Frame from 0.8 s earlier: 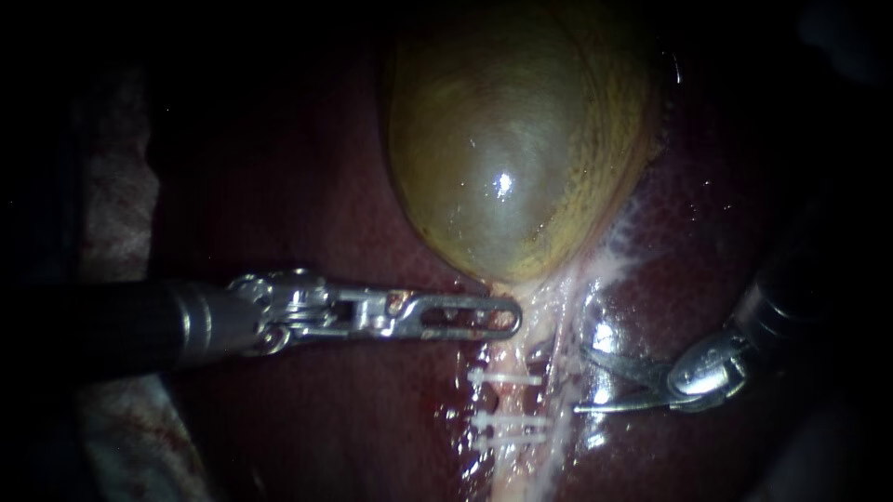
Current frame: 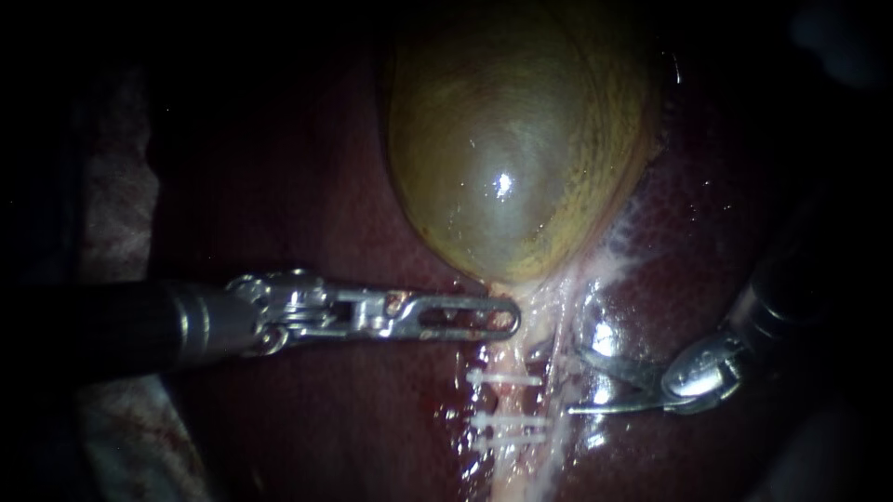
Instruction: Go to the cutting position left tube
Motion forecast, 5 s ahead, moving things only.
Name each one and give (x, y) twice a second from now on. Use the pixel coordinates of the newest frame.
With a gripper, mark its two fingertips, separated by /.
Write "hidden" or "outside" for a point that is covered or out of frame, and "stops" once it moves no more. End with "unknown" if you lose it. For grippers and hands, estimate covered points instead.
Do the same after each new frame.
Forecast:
pale duct with white clips: (512, 395) (501, 397) (486, 402) stops
left gripper: (520, 318)/(516, 322) (507, 325)/(502, 329) (488, 328)/(484, 332) stops
right gripper: (569, 410)/(578, 350) (560, 409)/(571, 351) (548, 404)/(562, 349) (520, 392)/(544, 344) (497, 396)/(520, 347) (490, 409)/(509, 360) (481, 418)/(501, 375) (471, 426)/(492, 390) (462, 431)/(484, 402) (456, 431)/(478, 409) (449, 431)/(472, 416)

